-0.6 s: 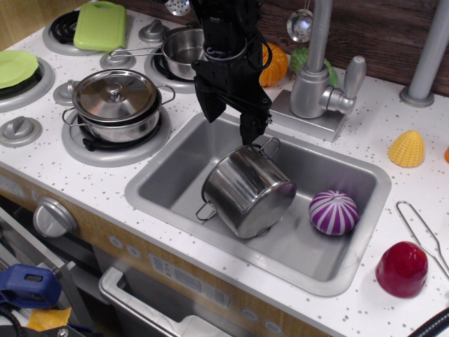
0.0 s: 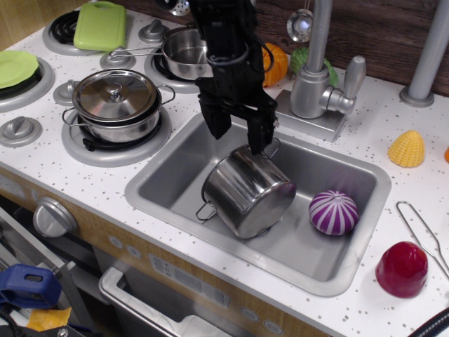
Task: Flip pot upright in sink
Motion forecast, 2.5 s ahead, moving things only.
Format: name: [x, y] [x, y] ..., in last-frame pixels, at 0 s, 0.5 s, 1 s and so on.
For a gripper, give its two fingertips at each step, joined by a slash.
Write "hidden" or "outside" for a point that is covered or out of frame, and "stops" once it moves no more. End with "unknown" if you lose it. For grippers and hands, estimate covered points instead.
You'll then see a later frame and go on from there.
tall steel pot: [248, 191] [248, 191] [248, 191] [243, 194] [231, 188] [222, 184]
black robot gripper: [218, 137]/[257, 153] [218, 149]/[256, 155] [221, 168]/[258, 166] [232, 185]/[268, 180] [242, 188]/[263, 191] [251, 191]/[260, 199]

